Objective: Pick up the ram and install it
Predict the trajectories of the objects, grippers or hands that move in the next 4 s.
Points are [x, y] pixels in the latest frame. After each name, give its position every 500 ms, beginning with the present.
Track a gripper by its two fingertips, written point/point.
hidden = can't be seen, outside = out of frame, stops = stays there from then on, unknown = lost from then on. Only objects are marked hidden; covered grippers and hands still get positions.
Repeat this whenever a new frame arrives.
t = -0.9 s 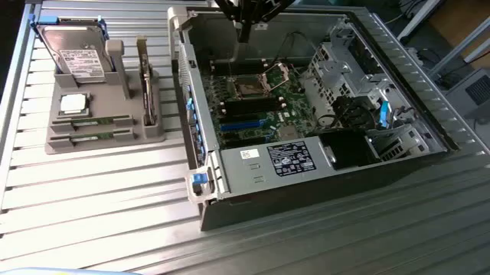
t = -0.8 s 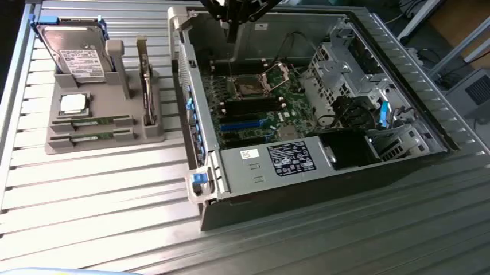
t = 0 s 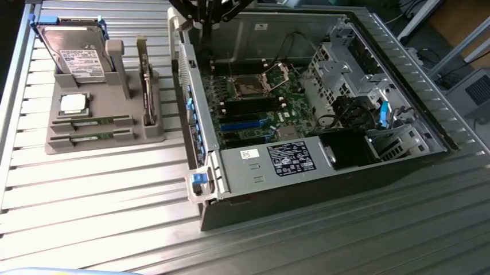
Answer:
black robot gripper: [204, 43]/[208, 43] [193, 43]/[198, 43] [182, 43]/[187, 43] [168, 43]/[173, 43] [156, 44]/[161, 44] [143, 44]/[149, 44] [125, 45]/[130, 45] [113, 49]/[118, 49] [106, 55]/[111, 55]

